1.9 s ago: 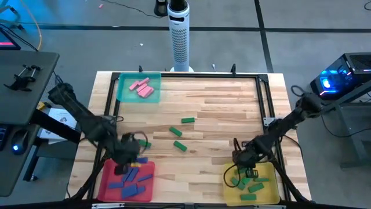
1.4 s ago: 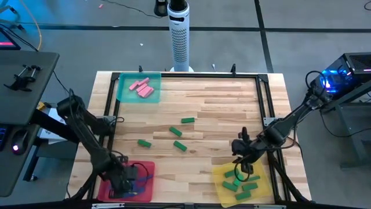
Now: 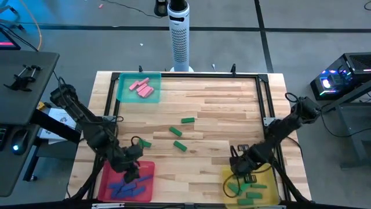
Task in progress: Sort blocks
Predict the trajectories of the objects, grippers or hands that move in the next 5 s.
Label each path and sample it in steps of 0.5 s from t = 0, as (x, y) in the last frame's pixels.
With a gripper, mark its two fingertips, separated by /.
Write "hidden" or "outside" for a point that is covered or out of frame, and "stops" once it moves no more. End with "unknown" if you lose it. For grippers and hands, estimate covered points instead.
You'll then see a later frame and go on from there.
green block: (180, 146) (180, 146) (180, 146) (180, 146) hidden hidden hidden hidden hidden (234, 178) (234, 178)
robot's left gripper: (136, 171)/(139, 177) (159, 156)/(160, 161) (163, 146)/(165, 150) (161, 141)/(162, 145) (131, 130)/(132, 135) (132, 126)/(133, 131) (139, 122)/(140, 127) (146, 127)/(147, 133) (146, 129)/(147, 135) (150, 130)/(151, 136) (146, 139)/(146, 145)
robot's right gripper: (243, 168)/(243, 168) (249, 171)/(248, 168) (246, 170)/(245, 162) (206, 156)/(207, 148) (174, 150)/(176, 139) (184, 148)/(185, 146) (202, 157)/(203, 155) (244, 195)/(246, 193) (239, 181)/(246, 175) (206, 142)/(211, 135) (181, 127)/(181, 119)

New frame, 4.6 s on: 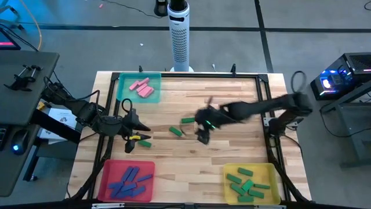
green block: (188, 120) (188, 120) hidden hidden hidden (245, 171) hidden (243, 185) stops
robot's left gripper: (151, 131)/(151, 137) (142, 139)/(142, 144) (141, 132)/(142, 137) (141, 132)/(141, 138) (142, 131)/(142, 137) (143, 128)/(143, 134) stops
robot's right gripper: (196, 133)/(199, 125) (182, 124)/(182, 117) (194, 124)/(195, 122) (214, 126)/(214, 125) (235, 152)/(236, 151) (242, 179)/(245, 177) (244, 182)/(248, 179) (232, 176)/(236, 173) (195, 129)/(199, 123) (175, 131)/(179, 123) (171, 135)/(174, 127)

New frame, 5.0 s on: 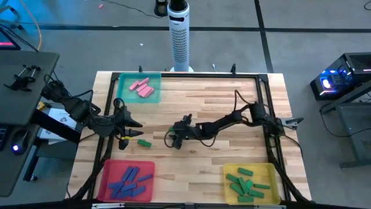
green block: (176, 131) hidden (219, 157) hidden hidden (250, 184) stops
green block: (144, 143) (144, 143) (144, 143) (144, 143) (144, 143) (144, 143) (144, 143) (155, 141) (166, 138) (175, 136) (181, 135)
robot's left gripper: (143, 127)/(143, 133) (143, 125)/(144, 131) (143, 124)/(144, 130) (143, 123)/(144, 129) (141, 127)/(141, 134) (143, 139)/(141, 146) (144, 140)/(142, 147) (151, 144)/(150, 146) (175, 138)/(174, 141) (176, 132)/(176, 135) (177, 131)/(177, 134)
robot's right gripper: (171, 135)/(174, 127) (176, 135)/(177, 133) (204, 148)/(205, 145) (241, 184)/(242, 182) (244, 180)/(249, 177) (234, 170)/(239, 167) (221, 149)/(226, 145) (198, 156)/(202, 149) (176, 140)/(178, 131) (174, 137)/(176, 128) (174, 137)/(175, 130)

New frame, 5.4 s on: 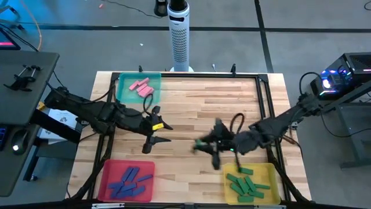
green block: (201, 142) hidden hidden hidden hidden (260, 174) stops
robot's left gripper: (174, 130)/(172, 140) (165, 126)/(165, 135) (161, 129)/(161, 138) (150, 116)/(148, 123) (149, 110)/(147, 115) (148, 106)/(147, 111) (149, 105)/(148, 110) (149, 106)/(148, 112) (152, 108)/(152, 116) (147, 106)/(147, 113) (142, 105)/(142, 112)
robot's right gripper: (192, 142)/(192, 140) (243, 181)/(244, 179) (246, 183)/(253, 177) (229, 145)/(229, 141) (228, 128)/(228, 128) (240, 125)/(240, 125) (237, 129)/(237, 129) (234, 122)/(234, 122) stops

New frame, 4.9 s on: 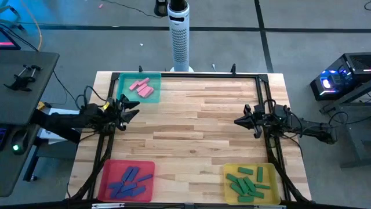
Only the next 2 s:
robot's left gripper: (140, 104)/(140, 111) (147, 118)/(146, 126) stops

